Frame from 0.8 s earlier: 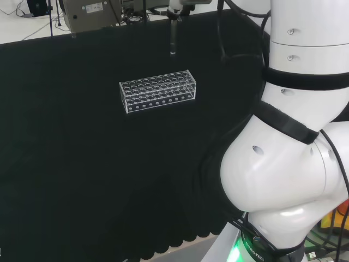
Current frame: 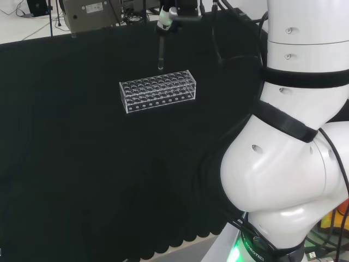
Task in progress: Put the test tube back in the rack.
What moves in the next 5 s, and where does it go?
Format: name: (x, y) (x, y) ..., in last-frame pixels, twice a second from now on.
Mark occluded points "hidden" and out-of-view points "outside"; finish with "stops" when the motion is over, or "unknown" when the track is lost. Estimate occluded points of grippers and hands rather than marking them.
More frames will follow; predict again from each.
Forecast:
clear glass test tube: (161, 50) (161, 55) (159, 59) (160, 61) (161, 64) (161, 65) (161, 65) (162, 64) (164, 69) (165, 71) (164, 73)
robot's hand: (162, 31) (162, 37) (159, 41) (160, 46) (161, 49) (160, 49) (161, 50) (161, 50) (164, 55) (165, 57) (164, 60)

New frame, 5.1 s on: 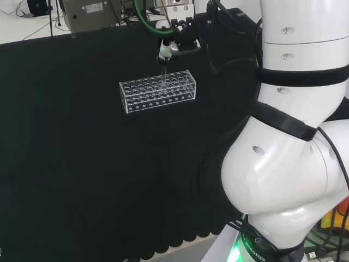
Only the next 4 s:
clear glass test tube: (164, 73) (162, 77) (162, 79) (162, 81) (161, 83) (160, 85) (159, 86) (157, 86) (156, 86)
clear acrylic test tube rack: (158, 91) (158, 91) (158, 91) (157, 92) (156, 92) (155, 93) (154, 93) (151, 93) (150, 93)
robot's hand: (164, 60) (162, 64) (159, 68) (158, 72) (158, 73) (157, 79) (156, 82) (157, 79) (153, 66)

